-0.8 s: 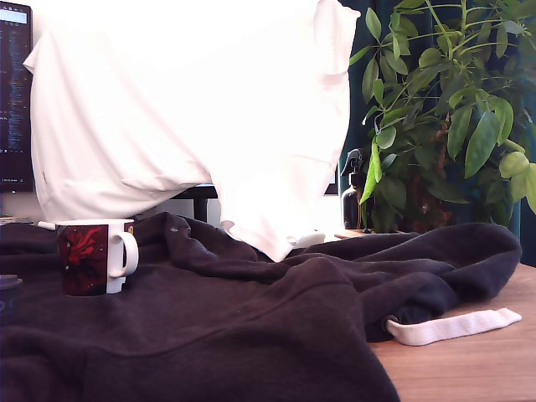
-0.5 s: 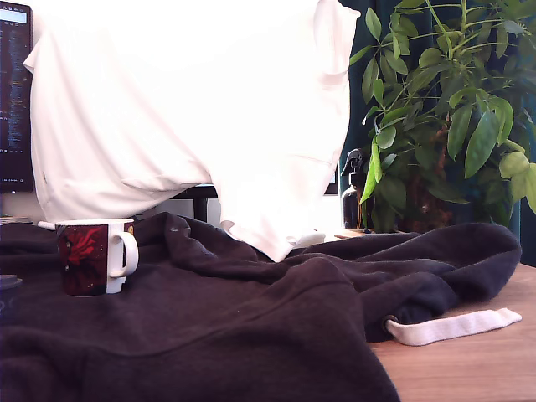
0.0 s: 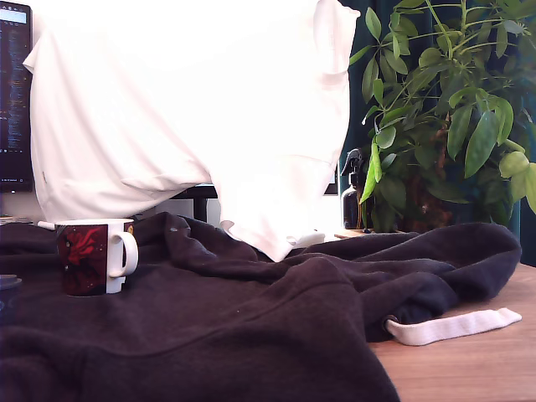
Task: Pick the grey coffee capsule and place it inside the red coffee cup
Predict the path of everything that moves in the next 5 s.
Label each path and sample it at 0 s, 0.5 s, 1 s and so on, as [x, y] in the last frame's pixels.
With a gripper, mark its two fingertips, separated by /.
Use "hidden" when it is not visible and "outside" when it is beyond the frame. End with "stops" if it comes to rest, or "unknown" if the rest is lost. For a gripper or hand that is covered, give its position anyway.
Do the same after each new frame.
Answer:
grey coffee capsule: [3, 298] [3, 298] [3, 298] [3, 298] [3, 283] [4, 267] [38, 208] [74, 190] hidden hidden hidden
gripper: outside outside outside/[16, 209] outside/[36, 258] outside/[34, 304] [1, 289]/[24, 286] [40, 188]/[60, 185] [85, 196]/[102, 193] [88, 201]/[115, 199] [79, 176]/[122, 173] [45, 121]/[76, 119]

